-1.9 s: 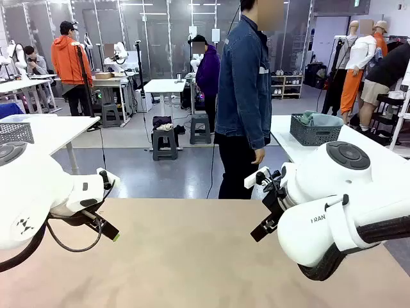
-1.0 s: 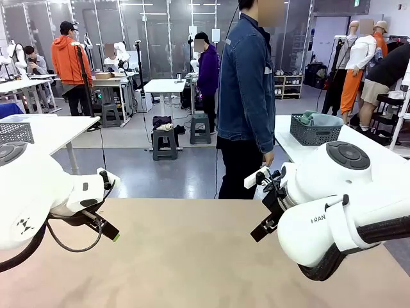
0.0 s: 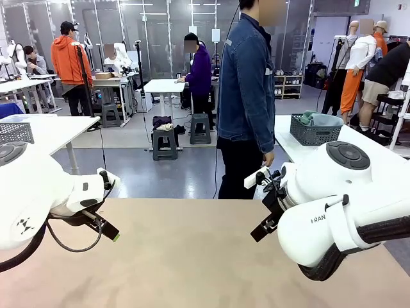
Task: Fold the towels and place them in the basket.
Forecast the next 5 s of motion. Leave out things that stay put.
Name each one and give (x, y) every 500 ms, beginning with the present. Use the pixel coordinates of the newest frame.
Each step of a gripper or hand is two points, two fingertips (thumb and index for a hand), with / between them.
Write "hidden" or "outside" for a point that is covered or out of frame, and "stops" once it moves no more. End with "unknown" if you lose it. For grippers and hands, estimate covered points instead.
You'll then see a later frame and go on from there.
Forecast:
hand on the left: (272, 163)/(265, 166) (272, 163)/(265, 166) (272, 163)/(265, 166) (272, 163)/(265, 166) (271, 162)/(264, 166) (271, 161)/(264, 164) (270, 158)/(263, 161) (273, 151)/(266, 155) (304, 136)/(301, 143) (322, 126)/(321, 133) (321, 127)/(319, 134)
robot's left gripper: (116, 237)/(95, 223) (114, 229)/(94, 215) (82, 191)/(68, 175) (43, 164)/(35, 145) (44, 164)/(35, 145) (24, 142)/(17, 123) outside outside outside outside outside
robot's right gripper: (277, 221)/(255, 237) (272, 218)/(251, 235) (307, 175)/(290, 192) (336, 148)/(324, 166) (337, 148)/(325, 167) (348, 130)/(340, 149) (378, 82)/(384, 99) (392, 76)/(405, 92) (385, 84)/(399, 99) (386, 86)/(401, 101) (388, 86)/(404, 100)

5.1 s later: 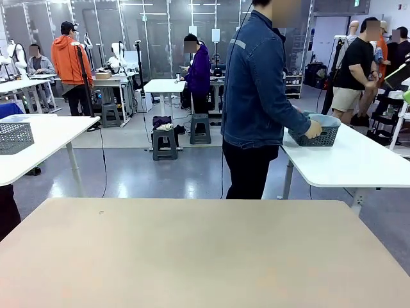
green towel: (309, 123) hidden hidden hidden (296, 113) (296, 112) (297, 110) (297, 110) (297, 110) (297, 110) (309, 98)
dark gray perforated basket: (314, 130) (317, 109) (321, 92) (324, 81) (325, 84) (323, 110) (334, 141) (369, 154) (373, 155) (377, 155) (378, 155)
blue-gray towel: (322, 123) (318, 99) (312, 93) (303, 112) (298, 123) stops
light gray towel: hidden hidden hidden hidden (313, 111) (309, 120) stops
hand on the left: (320, 128)/(317, 135) (324, 103)/(322, 111) (329, 85)/(327, 93) (333, 77)/(332, 85) (335, 82)/(334, 89) (335, 107)/(334, 114) (329, 137)/(328, 145) (289, 167)/(284, 175) (286, 165)/(281, 172) (284, 163)/(277, 169) (276, 161)/(271, 167)
hand on the right: (300, 112)/(304, 115) outside outside outside outside (309, 89)/(312, 90) outside (338, 133)/(344, 131) (315, 126)/(321, 124) (292, 118)/(297, 116) (299, 97)/(301, 99)
robot's right gripper: (388, 86)/(405, 100) (390, 87)/(406, 101) (390, 87)/(405, 101) (389, 87)/(405, 100) (389, 87)/(405, 101) (389, 87)/(405, 101) (389, 87)/(405, 100) (389, 87)/(404, 100) (387, 91)/(406, 104) (389, 96)/outside (390, 96)/outside

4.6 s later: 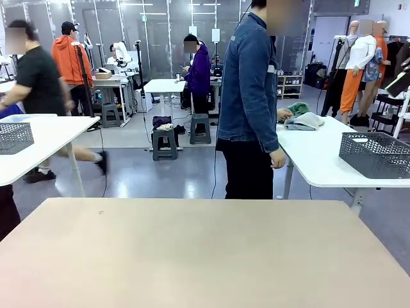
green towel: (297, 110) (312, 95) (326, 79) (240, 117) (174, 150) (173, 159) (188, 164) (185, 194) (182, 224) (179, 253) (179, 253)
hand on the left: (283, 162)/(277, 168) (274, 160)/(269, 167) (265, 158)/(261, 165) (217, 132)/(224, 146) (183, 121)/(185, 129) (152, 111)/(151, 119) (122, 99)/(118, 109) (131, 127)/(129, 137) (141, 155)/(140, 164) (151, 182)/(151, 192) (165, 185)/(163, 193)
hand on the right: (288, 117)/(293, 114) (302, 92)/(303, 95) (316, 67)/(314, 75) (249, 99)/(248, 107) (195, 115)/(188, 124) (213, 113)/(206, 124) (247, 109)/(243, 121) (248, 134)/(251, 144) (248, 159)/(259, 167) (249, 184)/(267, 191) (253, 165)/(267, 171)

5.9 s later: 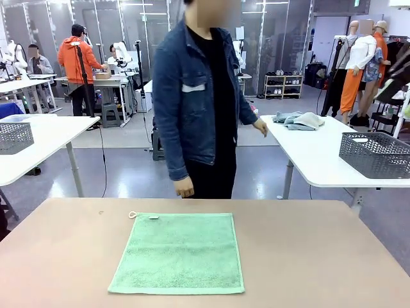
blue-gray towel: (298, 123) (298, 123) (298, 123) (299, 117) hidden (276, 117) (276, 122) (281, 121) (299, 118) (331, 113) (309, 141)
light gray towel: (309, 120) (309, 120) (309, 120) (315, 118) (331, 124) stops
hand on the left: (192, 191)/(186, 196) (246, 162)/(242, 168) (244, 163)/(239, 169) (252, 159)/(247, 165) (265, 147)/(261, 152) (280, 110)/(281, 116) (286, 121)/(284, 130) (292, 118)/(290, 124) (309, 108)/(308, 115) (339, 95)/(339, 103) (300, 144)/(297, 152)
hand on the right: (261, 131)/(266, 136) (281, 117)/(286, 117) (286, 122)/(292, 120) (294, 107)/(299, 104) outside (276, 94)/(284, 95) (282, 93)/(289, 93) (288, 93)/(295, 93) (299, 92)/(305, 91) (312, 87)/(316, 82) outside
robot's left gripper: outside (17, 166)/(43, 143) (20, 185)/(45, 161) (21, 183)/(46, 159) (61, 228)/(80, 200) (78, 288)/(96, 256) (99, 286)/(112, 254) (99, 286)/(112, 255) (108, 296)/(121, 264) (106, 305)/(118, 273) outside/(117, 277)
robot's right gripper: (380, 103)/(406, 116) (319, 131)/(320, 152) (314, 149)/(312, 173) (313, 145)/(312, 168) (268, 195)/(272, 224) (243, 251)/(247, 284) (235, 270)/(238, 302) (235, 269)/(238, 302) (236, 277)/outside (237, 283)/outside (237, 282)/outside

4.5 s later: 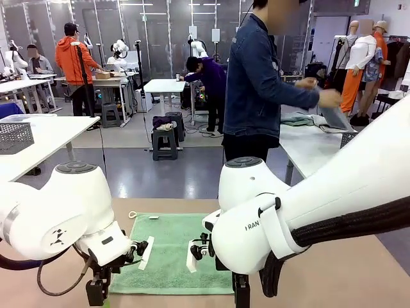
blue-gray towel: (331, 113) (309, 141) (307, 140) (307, 139) (305, 135) (307, 138) (307, 139) (308, 140) (300, 137) (300, 130) (303, 136)
hand on the left: (339, 95)/(339, 103) (300, 144)/(297, 152) (297, 142)/(294, 150) (301, 132)/(298, 140) (317, 125)/(314, 133) (327, 128)/(324, 135) (329, 136)/(327, 143) (321, 141)/(324, 147) (306, 139)/(306, 145) (297, 137)/(294, 144) (293, 137)/(290, 145)
hand on the right: (312, 87)/(316, 82) outside outside (277, 114)/(281, 114) (287, 112)/(291, 112) outside outside outside (288, 118)/(292, 119) (295, 114)/(302, 115) (300, 134)/(309, 132)
robot's left gripper: (106, 305)/(118, 273) outside/(117, 277) outside/(117, 277) (107, 307)/(117, 279) (109, 303)/(117, 279) (109, 301)/(116, 280) (110, 296)/(115, 283) (110, 292)/(113, 285) (112, 287)/(112, 286) stops
robot's right gripper: (237, 283)/outside (237, 282)/outside (237, 284)/outside (237, 287)/outside (237, 288)/outside (237, 288)/(238, 306) (238, 291)/(238, 302) (238, 290)/(239, 299) (240, 292)/(240, 294) stops

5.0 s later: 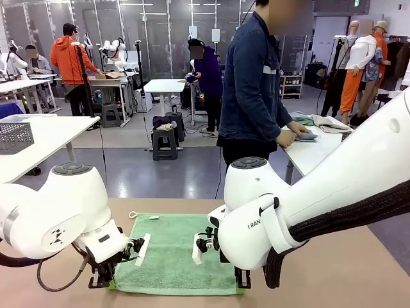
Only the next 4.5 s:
blue-gray towel: (303, 136) (303, 136) (300, 136) (305, 144) (311, 151) (315, 156) hidden hidden hidden hidden
hand on the left: (293, 137)/(290, 145) (295, 135)/(292, 142) (305, 134)/(302, 141) (310, 143)/(307, 149) (315, 152)/(311, 158) (322, 158)/(318, 165) (318, 159)/(314, 167) (295, 165)/(290, 172) (278, 169)/(271, 175) (284, 169)/(275, 174)
robot's left gripper: (112, 287)/(112, 285) (112, 287)/(112, 285) (113, 279)/(113, 278) (112, 264)/(112, 263) stops
robot's right gripper: (240, 291)/(240, 291) (240, 291)/(240, 291) (238, 285)/(238, 285) (238, 273)/(238, 273) (239, 272)/(239, 273) (238, 276)/(238, 287) (236, 283)/(236, 294) (234, 287)/(234, 298) (234, 293)/(234, 293) (233, 291)/(233, 293)

